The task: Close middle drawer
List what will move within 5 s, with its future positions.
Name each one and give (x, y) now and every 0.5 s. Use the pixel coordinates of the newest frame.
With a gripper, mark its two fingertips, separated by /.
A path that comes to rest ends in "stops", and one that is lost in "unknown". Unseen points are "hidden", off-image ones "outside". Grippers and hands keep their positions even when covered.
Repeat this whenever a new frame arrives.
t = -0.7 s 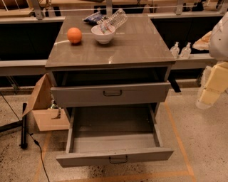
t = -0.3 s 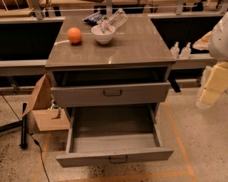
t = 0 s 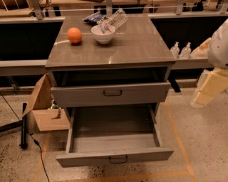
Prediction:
robot gripper: (191, 56)/(193, 105) (182, 95)/(183, 116) (174, 108)/(174, 118) (165, 109)/(165, 116) (157, 111)/(157, 113) (155, 122)/(155, 124) (151, 133)/(151, 135) (146, 142)/(146, 144) (142, 150)/(142, 153) (139, 154)/(139, 157) (137, 157)/(137, 160)

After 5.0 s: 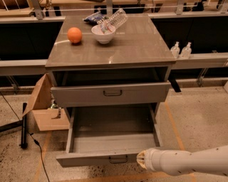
gray drawer with black handle: (114, 136) (114, 133) (114, 131) (113, 126) (113, 123) (113, 119) (113, 117) (112, 115) (112, 114) (112, 113) (112, 111)
robot gripper: (137, 157)/(137, 160) (137, 153)/(137, 156) (137, 150)/(137, 152) (136, 140)/(136, 143) (133, 136)/(132, 138) (129, 132)/(129, 134) (129, 128)/(129, 130) (131, 125)/(130, 127) (132, 123)/(132, 126) (133, 122)/(133, 124) (133, 120)/(133, 122)

